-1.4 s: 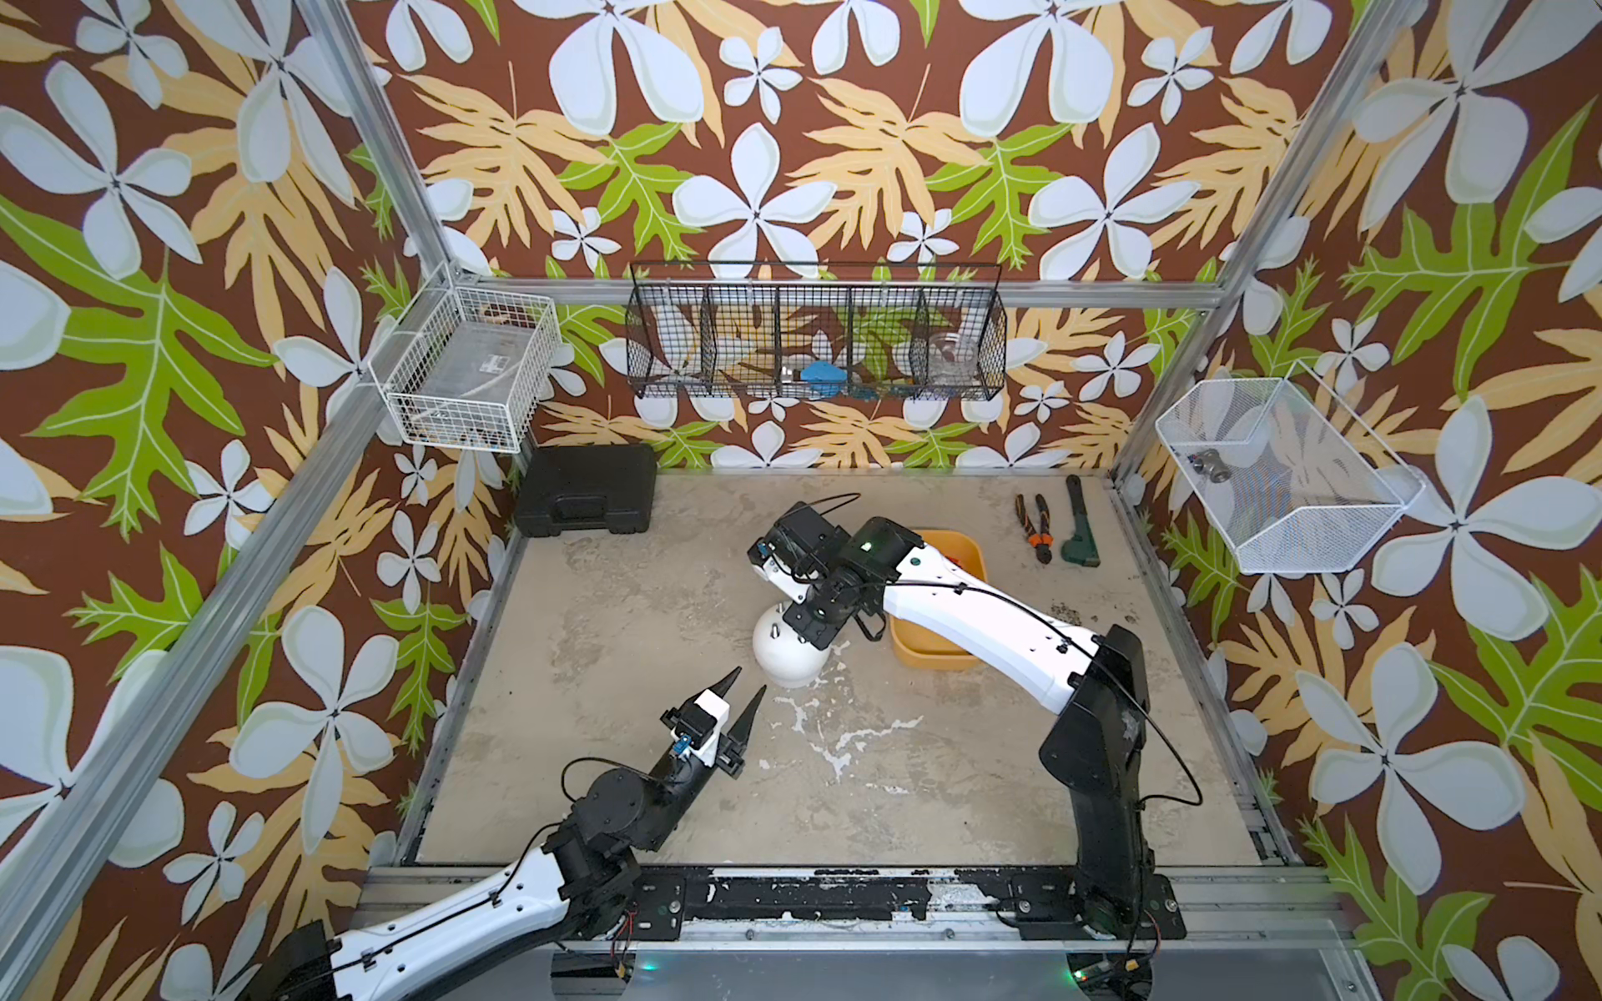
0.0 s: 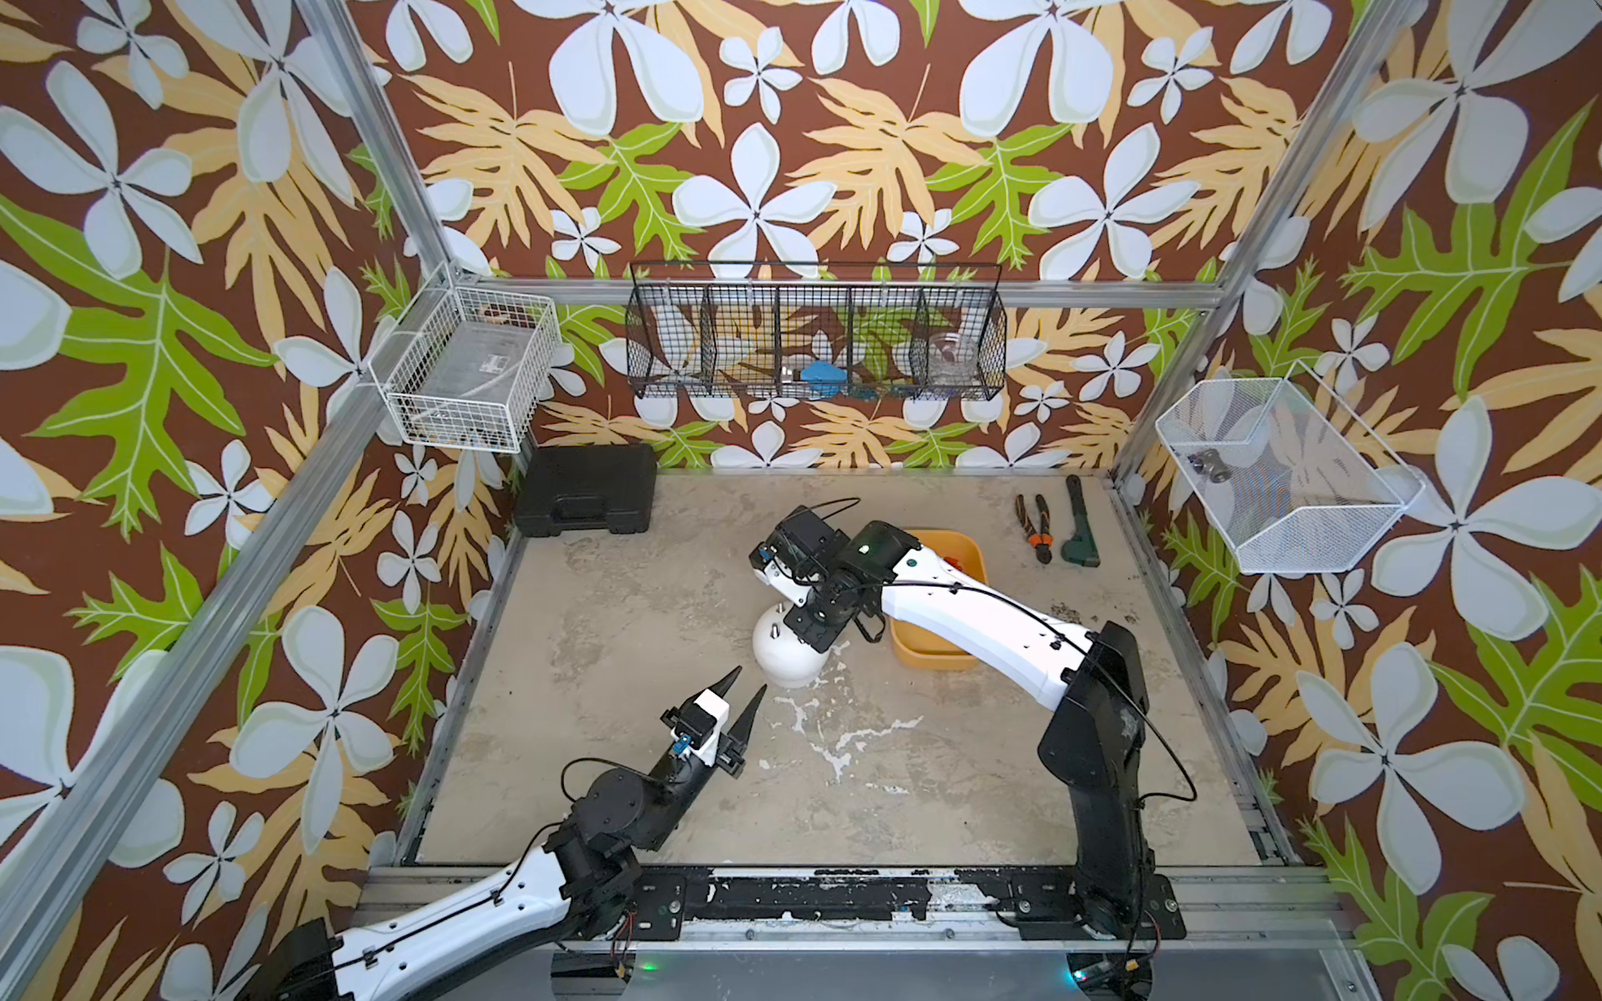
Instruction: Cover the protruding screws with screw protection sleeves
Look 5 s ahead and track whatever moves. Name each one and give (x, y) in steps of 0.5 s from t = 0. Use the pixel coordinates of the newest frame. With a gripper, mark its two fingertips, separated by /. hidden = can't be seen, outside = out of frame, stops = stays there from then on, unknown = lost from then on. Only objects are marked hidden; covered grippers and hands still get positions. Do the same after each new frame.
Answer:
red screw sleeve: hidden hidden hidden hidden (837, 668) (824, 687) (813, 708) (808, 718) stops
robot's left gripper: (742, 669)/(765, 686) (742, 669)/(765, 686) (743, 669)/(766, 686) (745, 671)/(768, 689) (771, 694)/(797, 732) (795, 705)/(819, 748) (799, 704)/(822, 744) (807, 716)/(818, 735) stops
robot's right gripper: (810, 624)/(811, 623) (808, 624)/(809, 623) (801, 630)/(801, 629) (818, 619)/(819, 618) (845, 667)/(845, 666) (827, 686)/(828, 685) (818, 708)/(819, 707) stops

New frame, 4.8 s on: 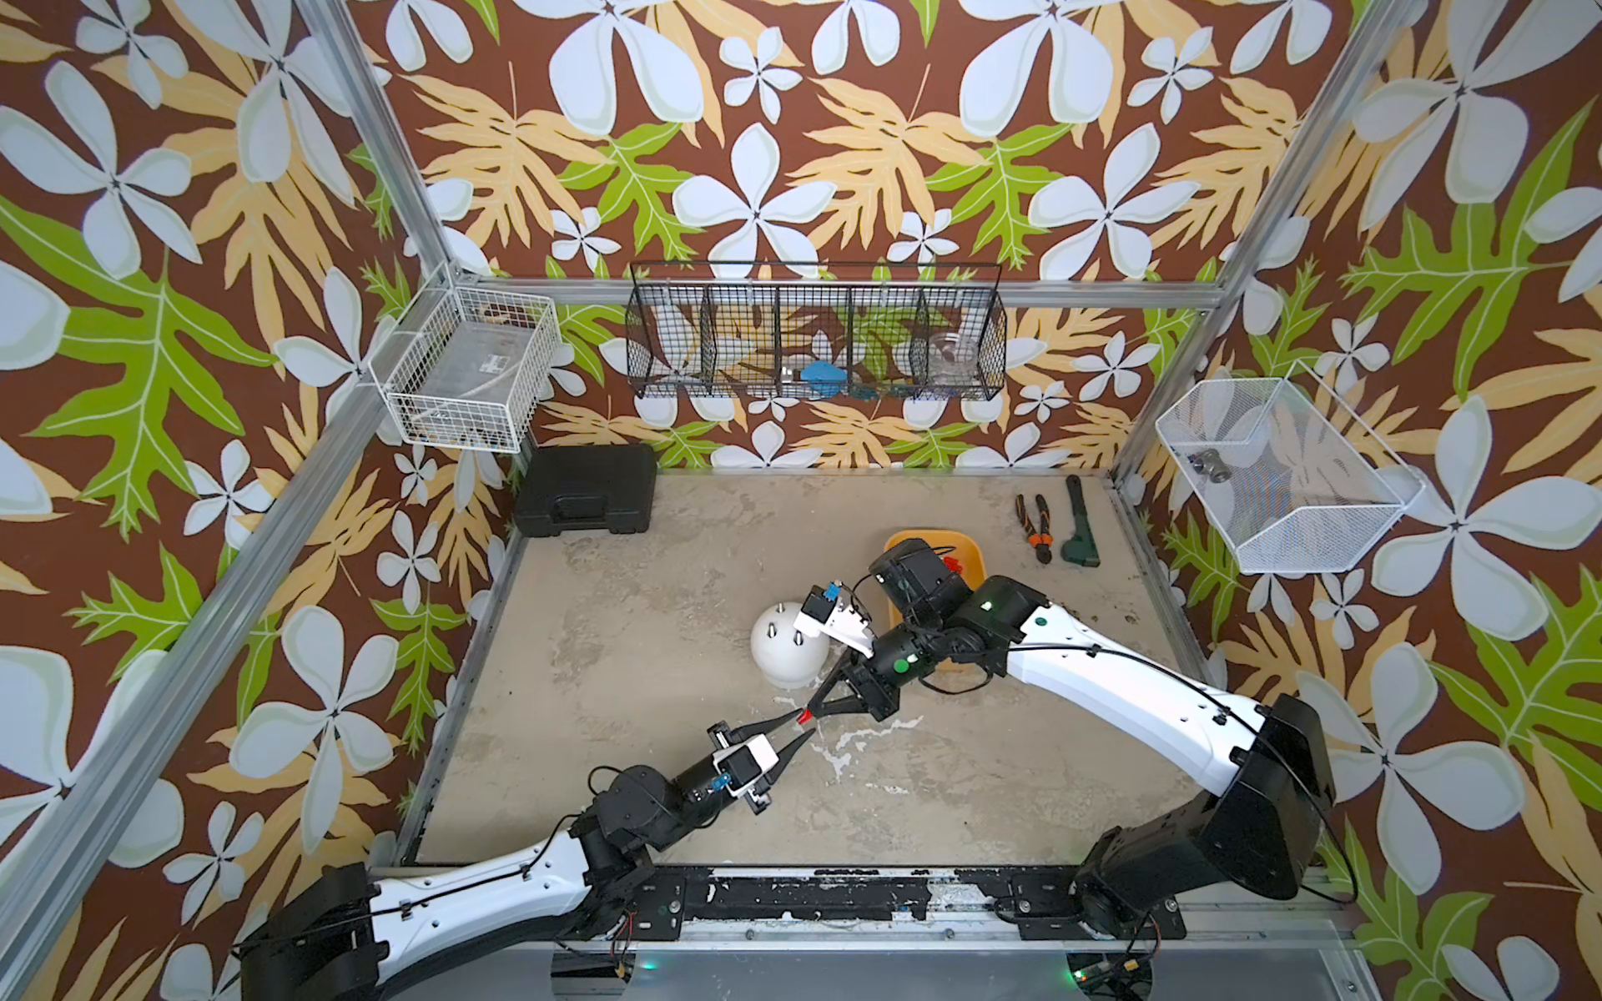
red screw sleeve: (806, 718) (804, 721) (804, 721) (802, 718) (797, 710) (811, 683) (817, 637) hidden hidden (798, 633) hidden
robot's left gripper: (801, 710)/(813, 728) (803, 713)/(810, 723) (803, 711)/(810, 724) (804, 716)/(806, 718) (795, 705)/(810, 729) (782, 693)/(803, 721) (678, 643)/(723, 655) (657, 642)/(705, 646) stops
robot's right gripper: (812, 712)/(812, 711) (809, 715)/(809, 715) (807, 719)/(807, 718) (805, 716)/(806, 716) (805, 707)/(805, 706) (839, 692)/(839, 692) (828, 636)/(829, 635) (822, 613)/(823, 612) (811, 623)/(812, 622) stops

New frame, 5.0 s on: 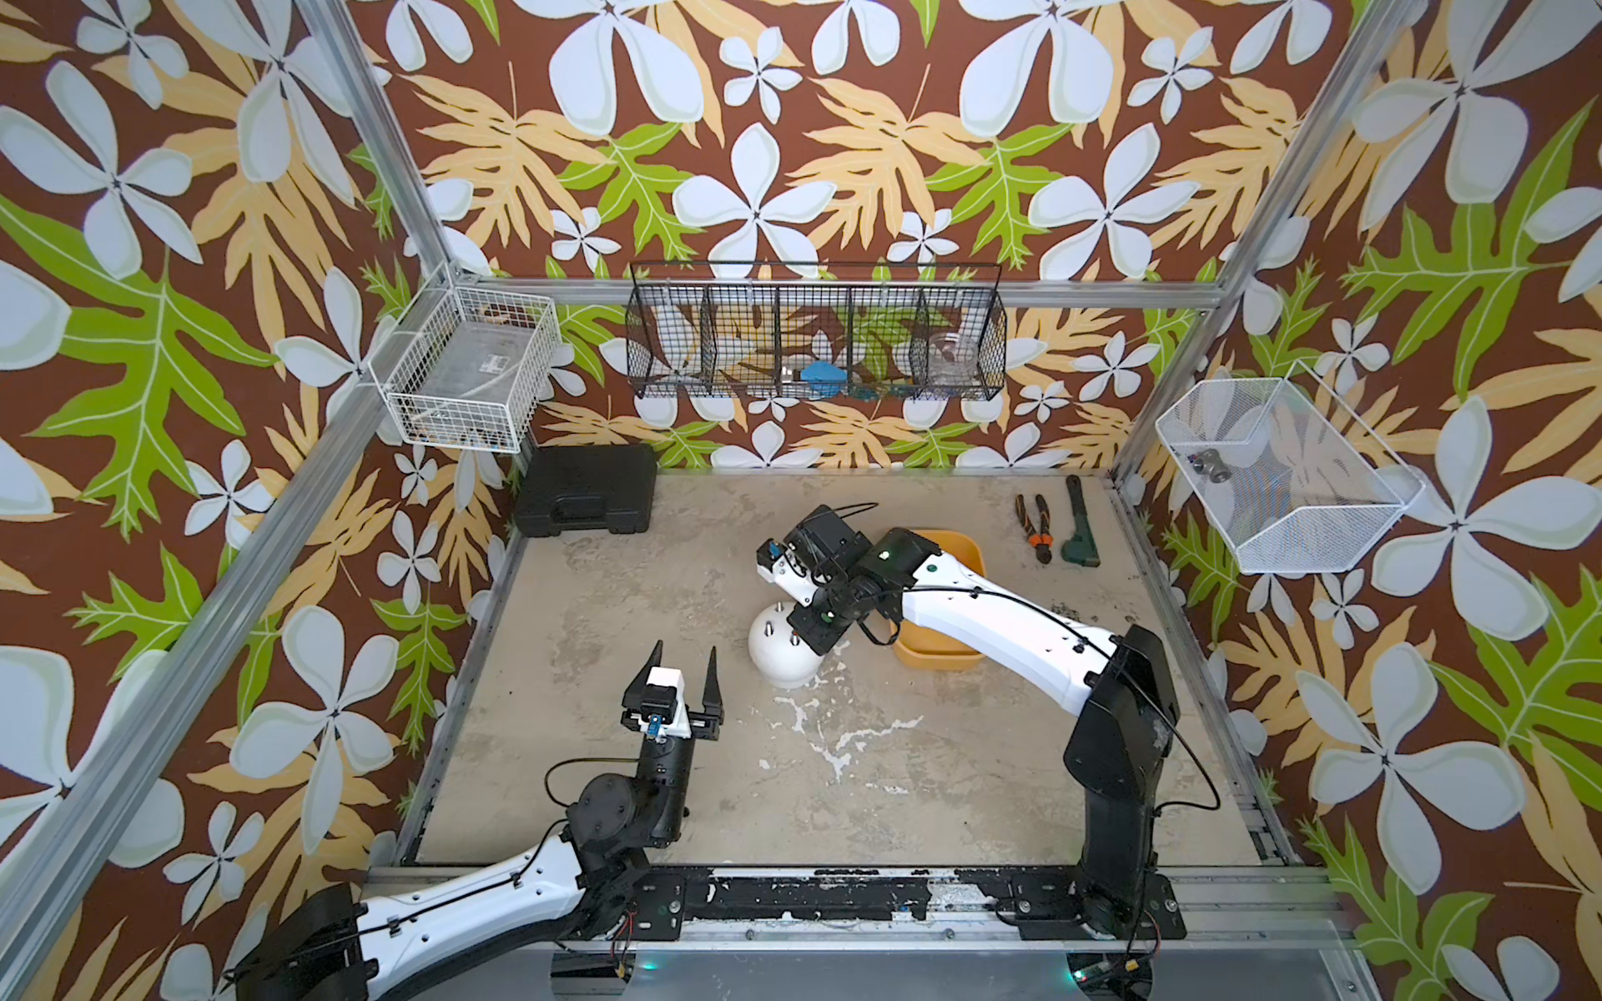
robot's left gripper: (663, 643)/(713, 649) (664, 643)/(714, 649) (664, 643)/(714, 649) (664, 643)/(714, 649) (664, 643)/(714, 649) (666, 640)/(728, 652) (726, 611)/(780, 623) (752, 637)/(790, 632) (749, 639)/(788, 632) (741, 628)/(782, 623) (701, 615)/(743, 608)
robot's right gripper: (802, 627)/(803, 627) (793, 626)/(794, 625) (790, 621)/(791, 620) (783, 623)/(784, 622) (791, 633)/(792, 632) (791, 626)/(800, 613) (879, 589)/(916, 583) (877, 586)/(899, 580) (876, 588)/(896, 581) (877, 579)/(899, 572) (922, 527)/(941, 529)

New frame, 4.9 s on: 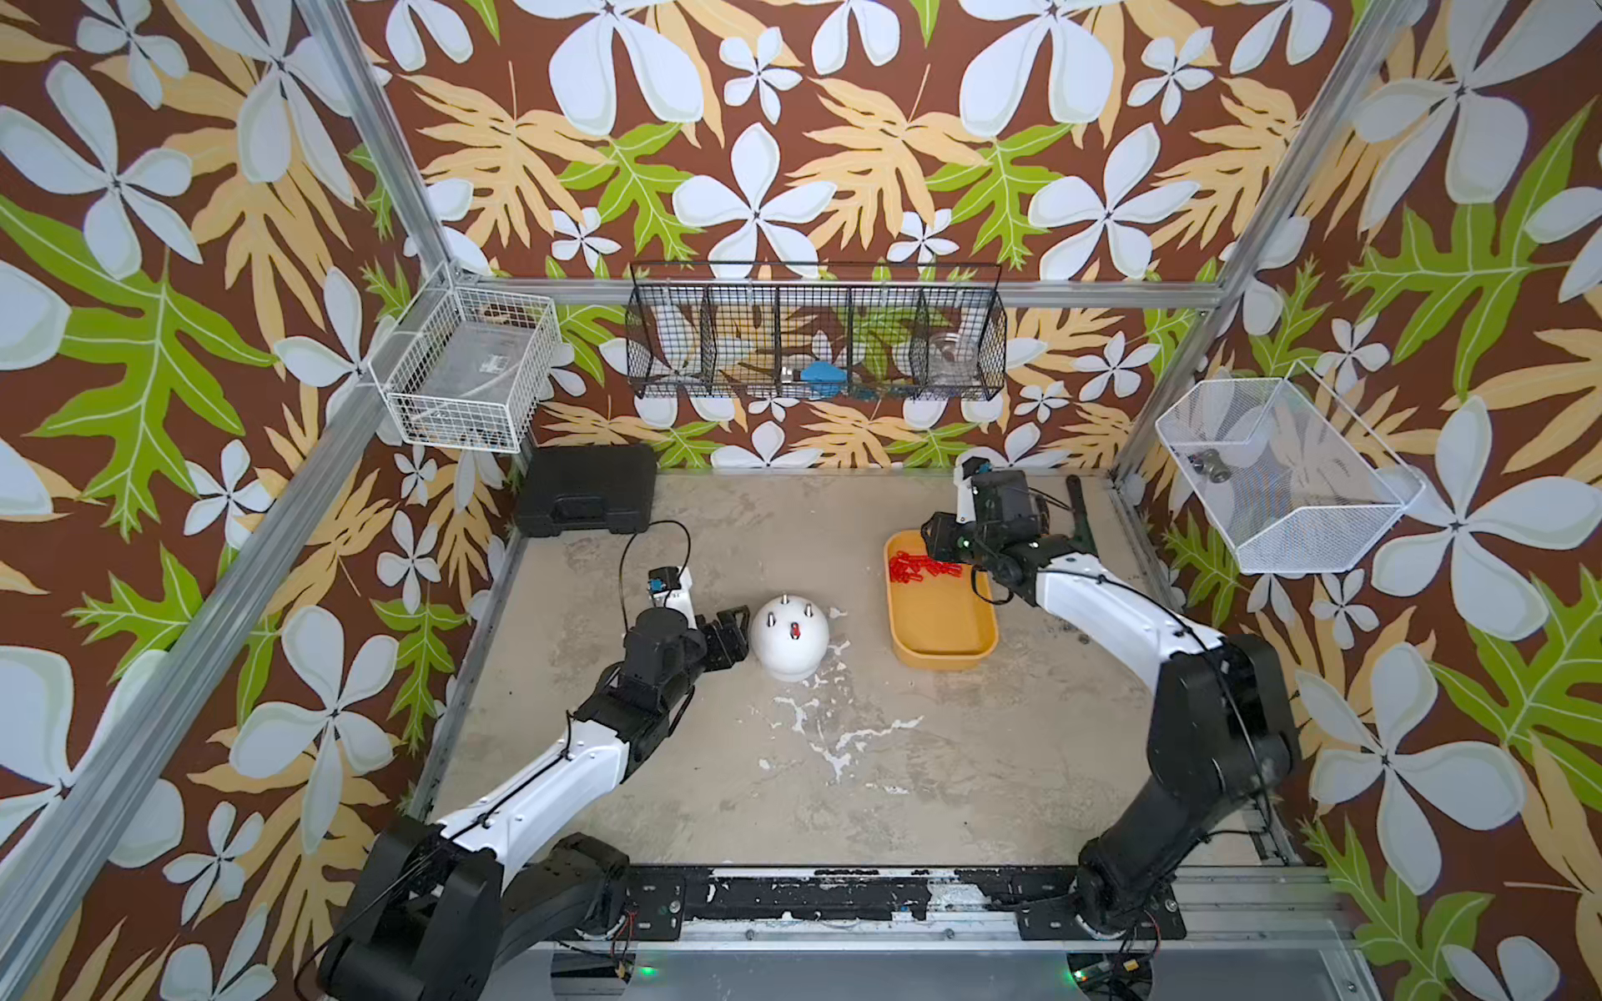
red screw sleeve: (929, 566) hidden hidden hidden hidden hidden hidden hidden hidden (856, 788) (849, 802)
robot's left gripper: (704, 617)/(746, 609) (697, 634)/(738, 629) (700, 637)/(741, 633) (699, 638)/(741, 634) (699, 640)/(740, 636) (691, 645)/(732, 641) (672, 664)/(715, 667) (676, 663)/(720, 670) (677, 662)/(720, 670) (679, 663)/(721, 670) (694, 667)/(733, 678)
robot's right gripper: (921, 528)/(943, 531) (909, 555)/(922, 554) (911, 575)/(922, 573) (912, 582)/(920, 581) (914, 581)/(916, 580) (890, 585)/(891, 585) (879, 759)/(880, 757) (864, 742)/(881, 727) (859, 739)/(870, 729) (858, 740)/(875, 728) (873, 797)/(885, 787)

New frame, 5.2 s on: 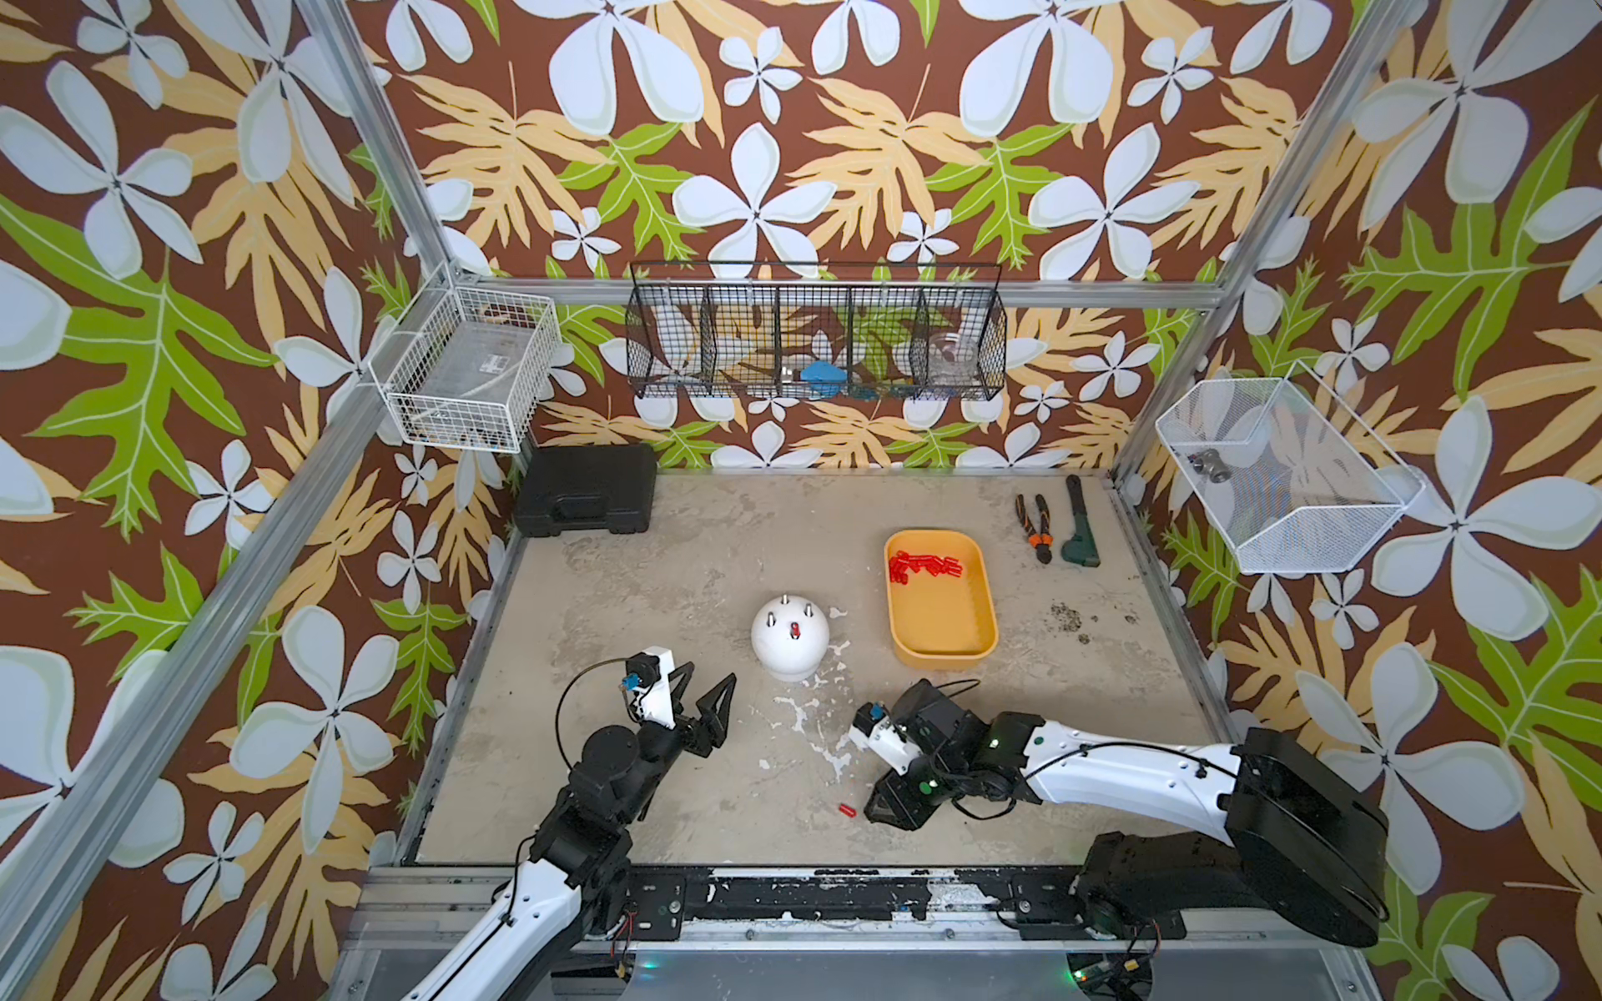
red screw sleeve: (846, 808) (846, 806) (846, 816) (847, 847) hidden hidden hidden hidden hidden hidden hidden
robot's right gripper: (869, 814)/(881, 803) (858, 823)/(866, 813) (853, 810)/(853, 810) (850, 790)/(854, 785) (851, 836)/(862, 814) (826, 856)/(835, 820) (853, 855)/(854, 817) (859, 879)/(856, 839) (854, 874)/(852, 850) (851, 863)/(851, 858) (826, 793)/(827, 791)

